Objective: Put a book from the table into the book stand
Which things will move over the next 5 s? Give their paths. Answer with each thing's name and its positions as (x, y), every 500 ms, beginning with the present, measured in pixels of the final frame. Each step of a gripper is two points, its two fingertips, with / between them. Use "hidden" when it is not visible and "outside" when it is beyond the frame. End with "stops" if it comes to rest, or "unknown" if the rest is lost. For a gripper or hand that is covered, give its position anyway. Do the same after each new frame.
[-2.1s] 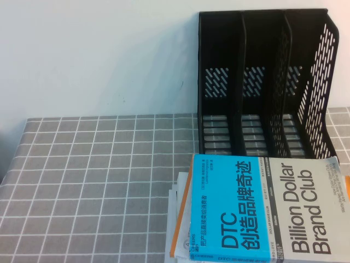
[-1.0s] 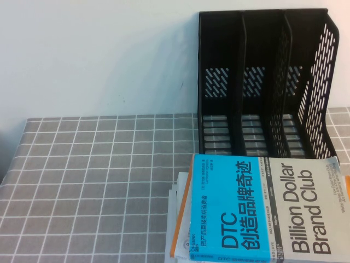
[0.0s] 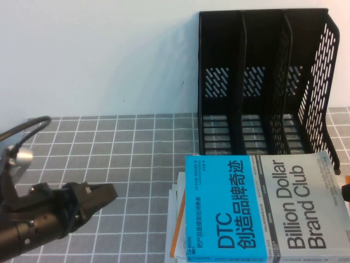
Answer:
blue and grey paperback book: (263, 206) (231, 205) (224, 206) (209, 206) (205, 178) (184, 68) (192, 54) (204, 82) (208, 89) (212, 94) (213, 95)
robot's left gripper: (114, 171)/(115, 169) (145, 170)/(158, 152) (168, 200)/(176, 181) (170, 195)/(175, 184) (168, 144)/(171, 138) outside outside (205, 26)/(216, 23) (217, 51)/(228, 48) (214, 42)/(238, 34) outside
robot's right gripper: (345, 189)/(345, 189) (307, 191)/(307, 191) (302, 187)/(302, 187) (286, 191)/(286, 191) (292, 190)/(292, 190) (294, 204)/(294, 204) (291, 214)/(291, 214) (291, 218)/(291, 218) (290, 225)/(290, 225) (294, 240)/(294, 240) (310, 178)/(310, 178)

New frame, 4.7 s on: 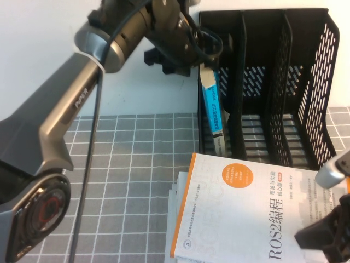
robot's left gripper: (209, 33)/(234, 25) outside outside outside (4, 72)/(4, 73) (48, 152)/(48, 152) (34, 169)/(34, 169) outside outside stops
robot's right gripper: (295, 232)/(295, 232) (323, 182)/(323, 182) outside outside outside outside outside outside outside outside outside

